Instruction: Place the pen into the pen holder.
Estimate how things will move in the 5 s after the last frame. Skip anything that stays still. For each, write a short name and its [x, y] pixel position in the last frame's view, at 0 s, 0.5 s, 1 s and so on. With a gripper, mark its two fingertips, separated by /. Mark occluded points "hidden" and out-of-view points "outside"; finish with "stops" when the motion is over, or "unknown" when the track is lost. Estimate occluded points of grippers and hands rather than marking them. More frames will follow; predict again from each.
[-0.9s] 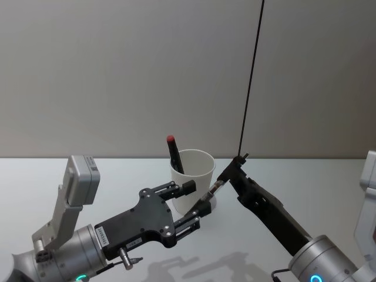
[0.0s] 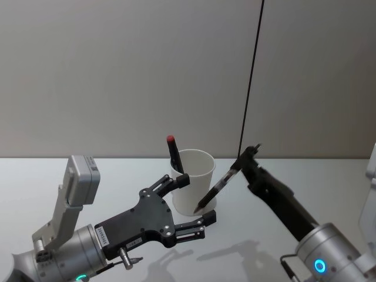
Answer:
black ballpoint pen: [227, 179] [239, 150] [229, 123] [220, 118] [209, 126] [197, 143] [196, 166] [197, 176] stops
black marker with red end: [180, 170] [180, 170] [180, 170] [180, 170] [180, 170] [180, 170] [181, 172] [183, 177] stops
robot's left gripper: [188, 175]/[214, 211] [188, 175]/[214, 211] [188, 175]/[214, 211] [188, 175]/[214, 211] [188, 175]/[214, 211] [188, 175]/[214, 211] [188, 175]/[214, 211] [188, 175]/[214, 211] [188, 175]/[214, 211] [184, 174]/[211, 209] [161, 173]/[192, 202]
robot's right gripper: [245, 155]/[249, 157] [255, 127]/[259, 129] [243, 102]/[248, 103] [231, 97]/[236, 97] [216, 106]/[222, 106] [202, 120]/[207, 120] [190, 124]/[208, 122] [184, 126]/[215, 123] [202, 117]/[235, 116] [210, 122]/[243, 121] [220, 150]/[255, 145]

